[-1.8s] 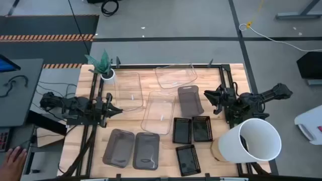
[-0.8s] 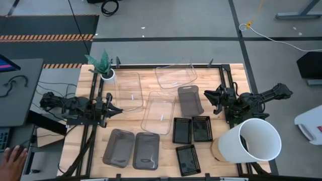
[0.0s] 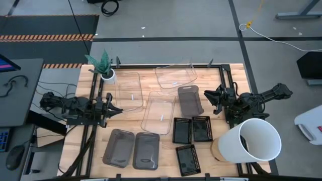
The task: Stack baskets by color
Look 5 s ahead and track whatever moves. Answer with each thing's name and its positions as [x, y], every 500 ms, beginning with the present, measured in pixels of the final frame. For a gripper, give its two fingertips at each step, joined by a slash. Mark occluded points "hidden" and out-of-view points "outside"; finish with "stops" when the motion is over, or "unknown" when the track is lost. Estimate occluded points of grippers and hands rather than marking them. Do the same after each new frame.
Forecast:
robot's left gripper: [123, 111]/[122, 112] [123, 111]/[122, 112] [122, 110]/[122, 111] [120, 106]/[120, 107] [126, 110]/[126, 112] [124, 121]/[124, 123] [119, 120]/[120, 126] [115, 126]/[116, 132] [117, 129]/[116, 134] [116, 130]/[115, 135] [114, 130]/[114, 134]

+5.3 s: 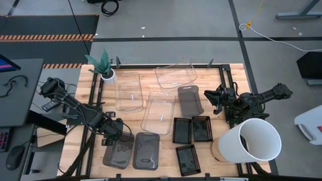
gray translucent basket: [119, 149] [119, 149] [119, 149] [119, 149] [119, 150] [123, 152] [137, 150] [142, 149] [142, 152] stops
robot's left gripper: [114, 130]/[114, 134] [119, 128]/[118, 133] [123, 128]/[123, 132] [122, 131]/[121, 133] [118, 131]/[118, 131] [119, 135]/[119, 135] [134, 130]/[134, 130] [136, 133]/[136, 133] [138, 134]/[138, 134] [138, 137]/[138, 138] [137, 134]/[137, 140]

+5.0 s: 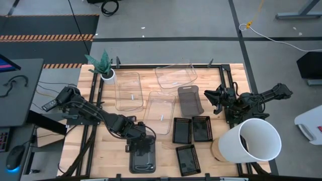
gray translucent basket: [142, 154] [142, 154] [137, 150] [132, 147] stops
gray translucent basket: [142, 153] [142, 153] [137, 150] [132, 147] stops
robot's left gripper: [137, 134]/[137, 140] [136, 133]/[137, 139] [133, 134]/[134, 138] [121, 132]/[121, 134] [118, 130]/[119, 134] [128, 129]/[129, 134] [148, 121]/[148, 126] [158, 115]/[158, 119] [160, 119]/[160, 123] [172, 106]/[173, 110] [177, 102]/[178, 106]
robot's right gripper: [204, 93]/[205, 91] [204, 93]/[205, 91] [204, 93]/[205, 91] [204, 93]/[205, 91] [204, 93]/[205, 91] [204, 93]/[205, 91] [204, 93]/[205, 91] [204, 93]/[205, 91] [205, 92]/[206, 90] [211, 88]/[211, 86] [207, 104]/[206, 102]

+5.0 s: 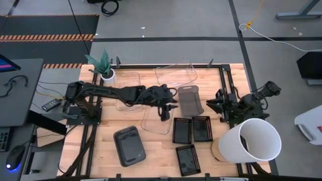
robot's left gripper: [177, 102]/[178, 106] [182, 99]/[182, 103] [191, 102]/[191, 106] [186, 104]/[186, 108] [180, 104]/[181, 108] [189, 99]/[190, 103] [188, 107]/[187, 111] [190, 109]/[189, 114] [192, 109]/[192, 114] [188, 113]/[188, 118] [187, 112]/[187, 115]
robot's right gripper: [207, 104]/[206, 102] [209, 117]/[208, 114] stops

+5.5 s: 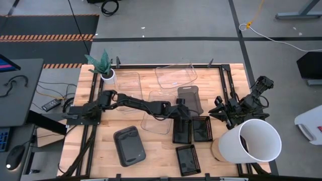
gray translucent basket: [190, 101] [187, 99] [189, 98] [183, 96] [161, 107] [139, 127] [125, 144] [126, 147] stops
robot's left gripper: [189, 113]/[188, 117] [185, 113]/[185, 115] [185, 115]/[185, 115] [182, 111]/[182, 111] [154, 126]/[154, 127] [134, 149]/[134, 149] [127, 168]/[127, 169] [126, 169]/[126, 169] [125, 168]/[125, 169] [124, 168]/[125, 169] [124, 164]/[125, 171]

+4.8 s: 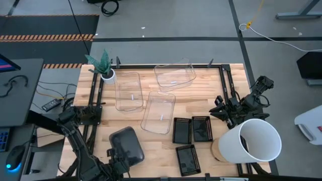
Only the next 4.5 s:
clear plastic basket: [158, 113] [158, 113] [158, 113] [158, 113] [158, 113] [158, 113] [159, 110] [157, 111] [157, 104] [141, 96]
robot's left gripper: [124, 165]/[125, 170] [126, 160]/[128, 168] [140, 141]/[141, 146] [147, 131]/[146, 135] [157, 127]/[157, 134] [154, 127]/[153, 133] [154, 128]/[154, 130] [154, 131]/[154, 131] [154, 127]/[154, 127] [138, 115]/[138, 115]

